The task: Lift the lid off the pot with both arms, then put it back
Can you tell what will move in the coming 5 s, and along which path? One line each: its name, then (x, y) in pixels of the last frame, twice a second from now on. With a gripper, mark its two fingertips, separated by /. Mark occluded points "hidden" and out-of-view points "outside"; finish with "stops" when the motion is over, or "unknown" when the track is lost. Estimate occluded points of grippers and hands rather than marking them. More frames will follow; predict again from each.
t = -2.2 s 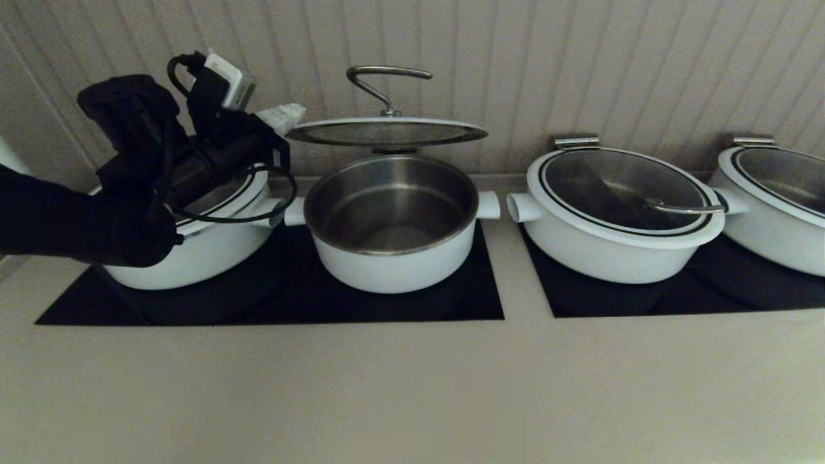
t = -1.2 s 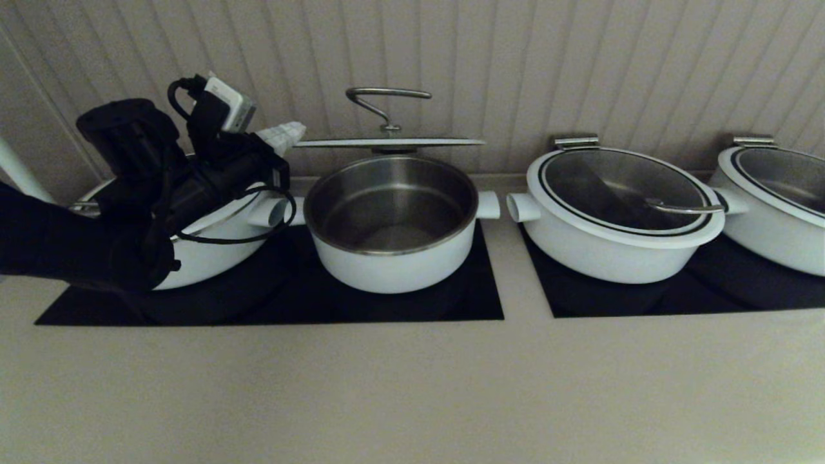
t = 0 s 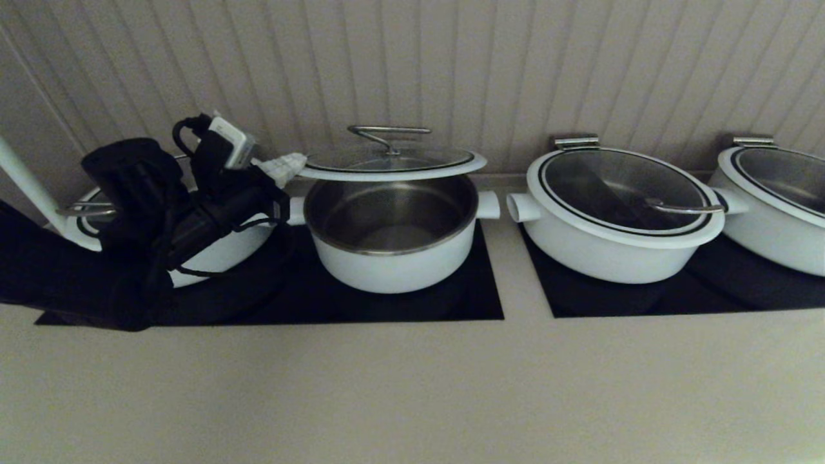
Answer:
glass pot lid with white rim: (389, 161) (389, 166) (389, 169) (389, 173) (389, 176) (389, 183) (390, 190) (391, 198) stops
robot's left gripper: (302, 149)/(304, 150) (306, 155)/(308, 156) (312, 155)/(314, 156) (316, 163)/(317, 164) (316, 171)/(317, 172) (317, 181)/(319, 182) (322, 190)/(323, 191) (327, 199)/(328, 200) (331, 210)/(333, 211) stops

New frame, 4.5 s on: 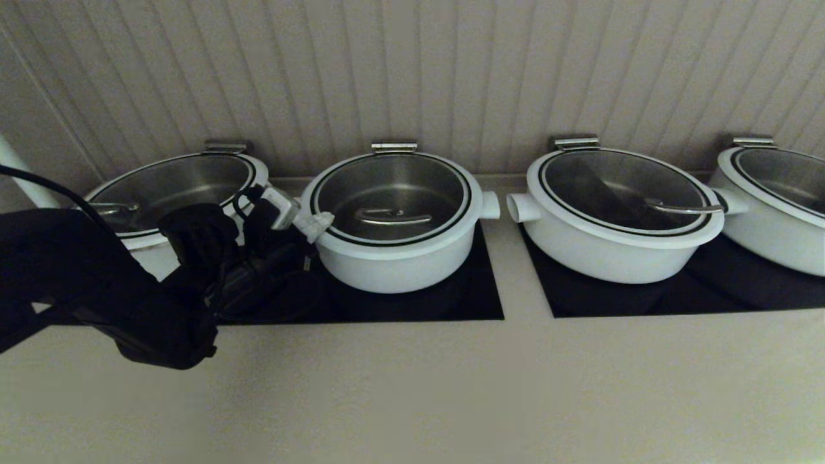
robot's left gripper: (332, 213)/(334, 214) (331, 214)/(333, 215) (322, 195)/(324, 196) (300, 203)/(302, 204) (237, 255)/(239, 256) (71, 339)/(75, 340) outside outside outside stops

